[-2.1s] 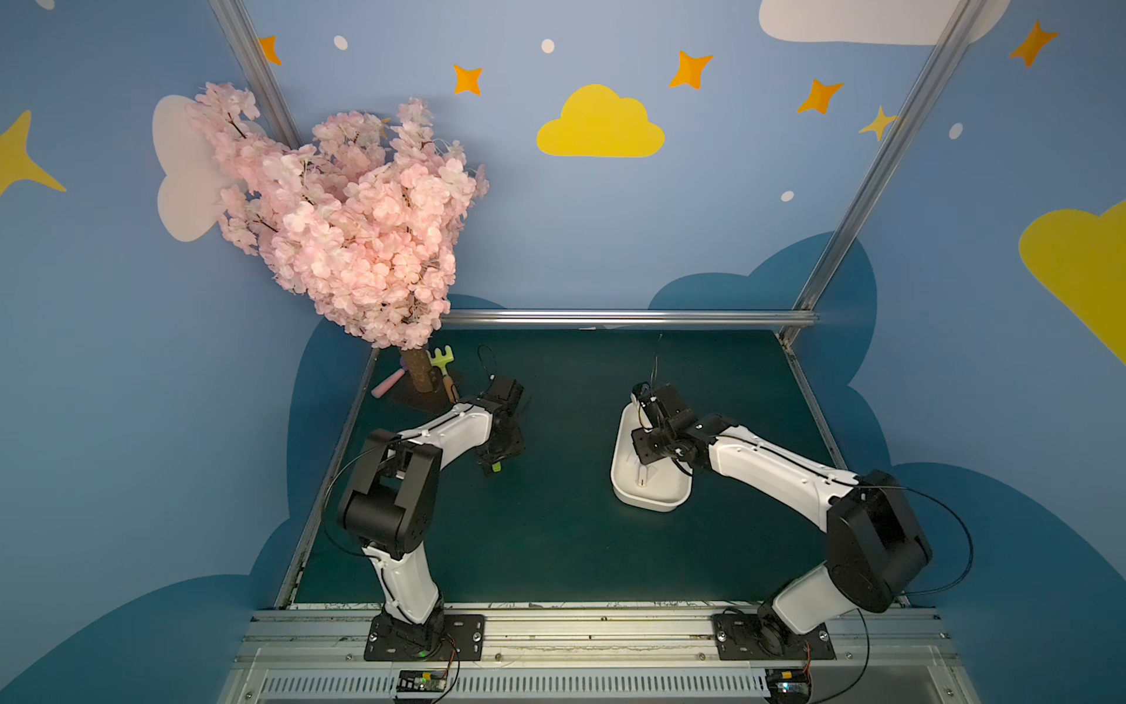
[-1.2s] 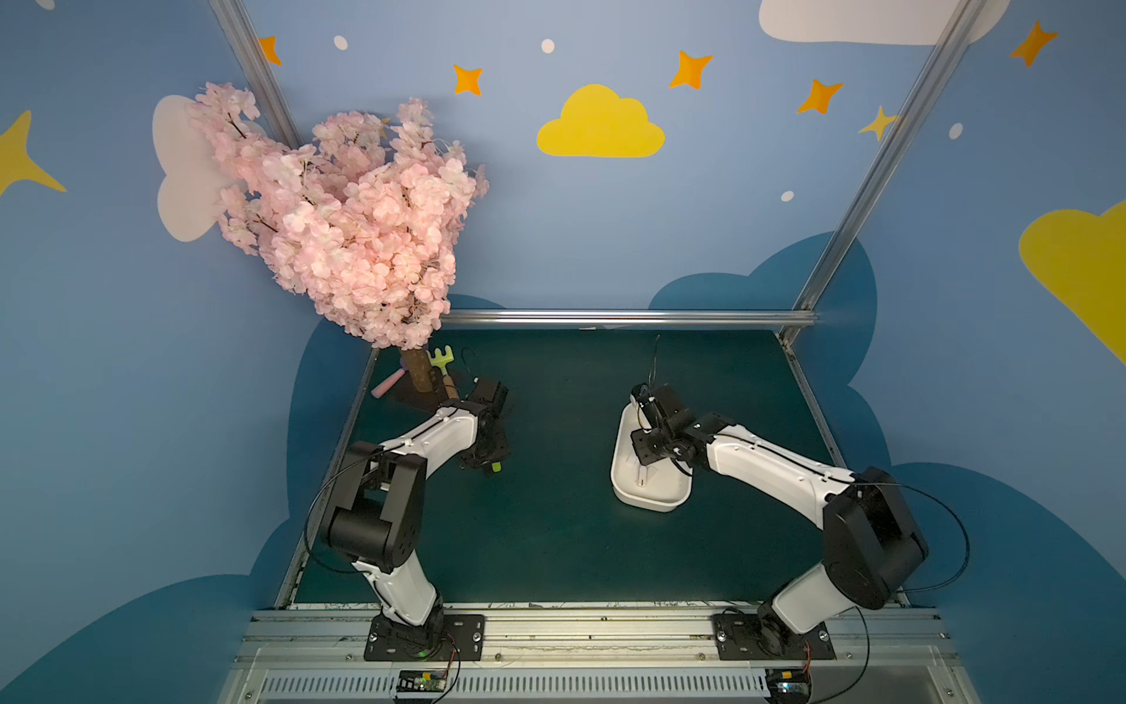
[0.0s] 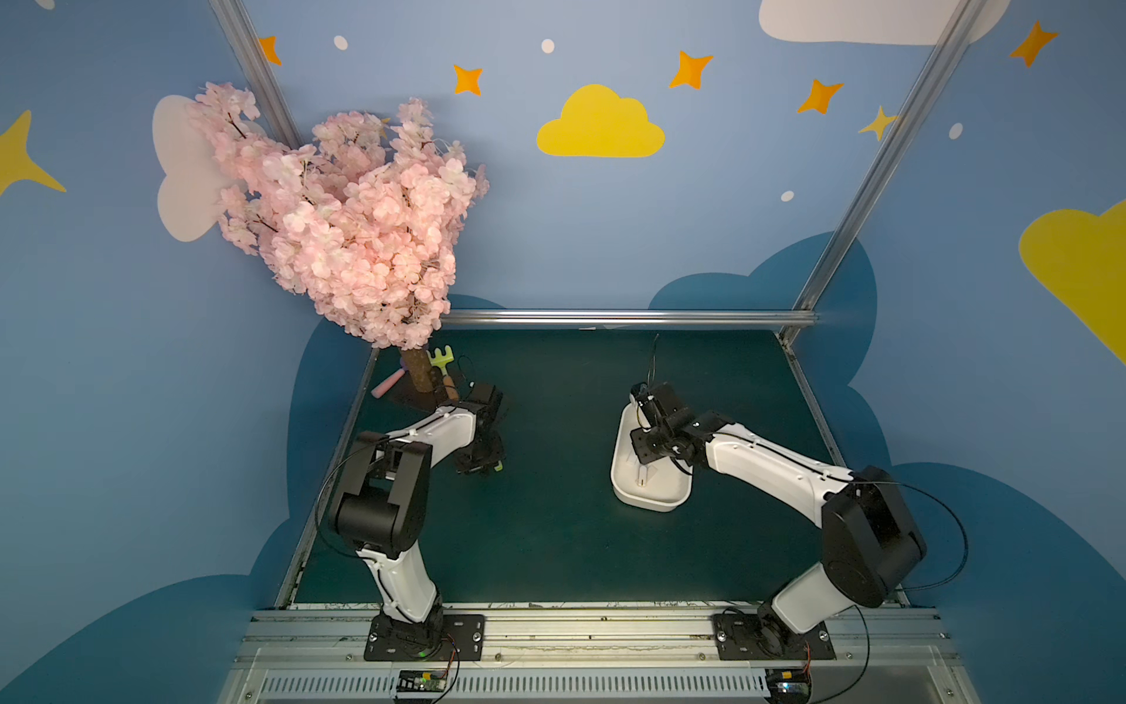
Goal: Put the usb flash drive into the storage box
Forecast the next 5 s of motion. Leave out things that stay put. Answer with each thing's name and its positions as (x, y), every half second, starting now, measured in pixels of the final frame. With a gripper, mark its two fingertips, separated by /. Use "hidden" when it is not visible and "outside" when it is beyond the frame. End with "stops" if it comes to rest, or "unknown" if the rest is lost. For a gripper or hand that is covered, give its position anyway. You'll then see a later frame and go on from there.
left gripper: (480, 466)/(491, 466) (482, 466)/(493, 466) (525, 455)/(535, 456) (580, 443)/(591, 446) (623, 436)/(634, 439) (625, 438)/(636, 441) (568, 444)/(585, 447) (481, 468)/(498, 469) (442, 495)/(458, 496) stops
right gripper: (640, 456)/(637, 442) (640, 456)/(637, 442) (663, 451)/(662, 436) (686, 448)/(687, 432) (696, 450)/(698, 434) (695, 451)/(697, 435) (674, 450)/(675, 434) (620, 451)/(619, 436) (531, 460)/(524, 446) (498, 469)/(488, 456) (494, 471)/(482, 461)

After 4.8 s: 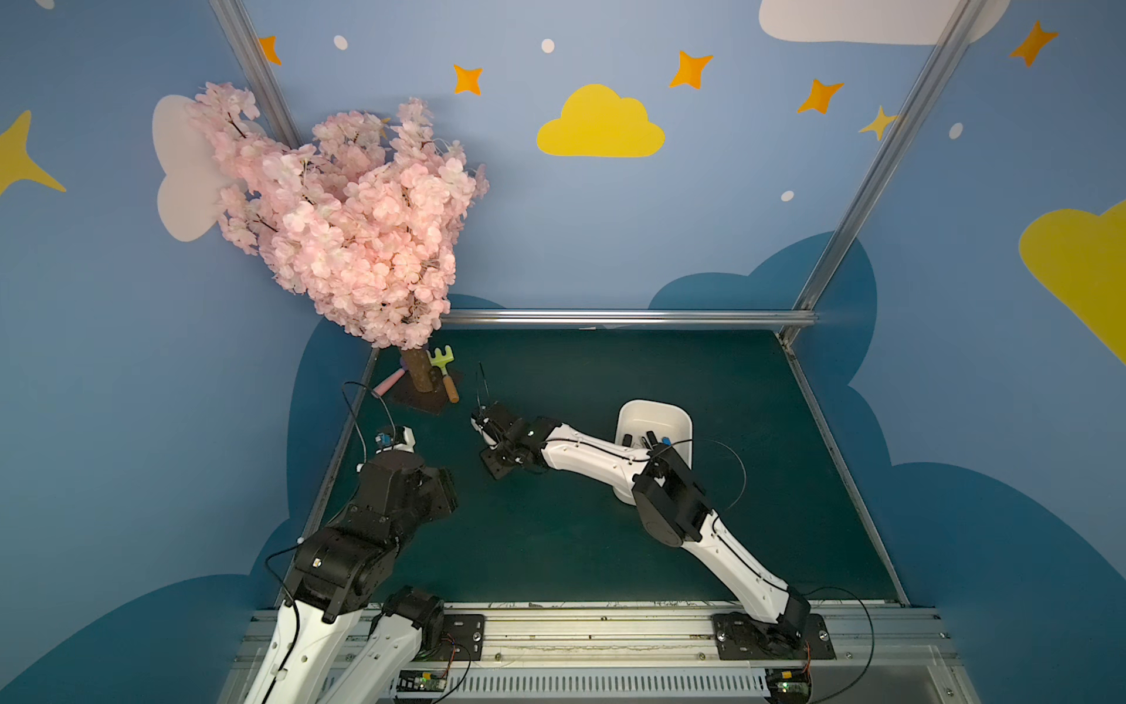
left gripper: (438, 496)/(454, 498) (440, 496)/(456, 498) (441, 496)/(457, 498) (442, 496)/(457, 498) (442, 497)/(457, 499) (442, 498)/(457, 500) (445, 498)/(461, 500) (445, 498)/(461, 500) (462, 474)/(477, 482) (467, 451)/(481, 463) (465, 428)/(474, 447)
right gripper: (494, 472)/(484, 459) (494, 470)/(480, 463) (494, 468)/(483, 465) (524, 456)/(515, 454) (604, 443)/(595, 441) (640, 432)/(630, 432) (639, 433)/(628, 433) (642, 434)/(627, 433) (684, 446)/(680, 433) (722, 464)/(724, 447) (725, 463)/(728, 445)

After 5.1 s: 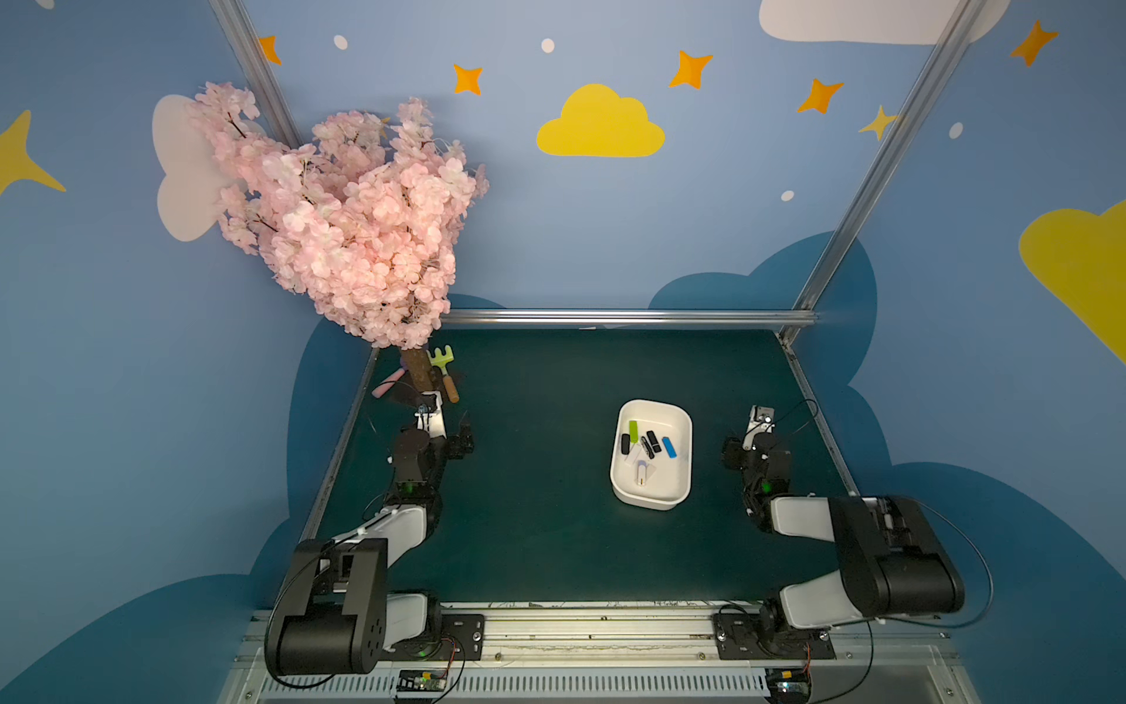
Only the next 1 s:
left gripper: (464, 422)/(472, 444) (470, 445)/(477, 463) (472, 435)/(478, 455)

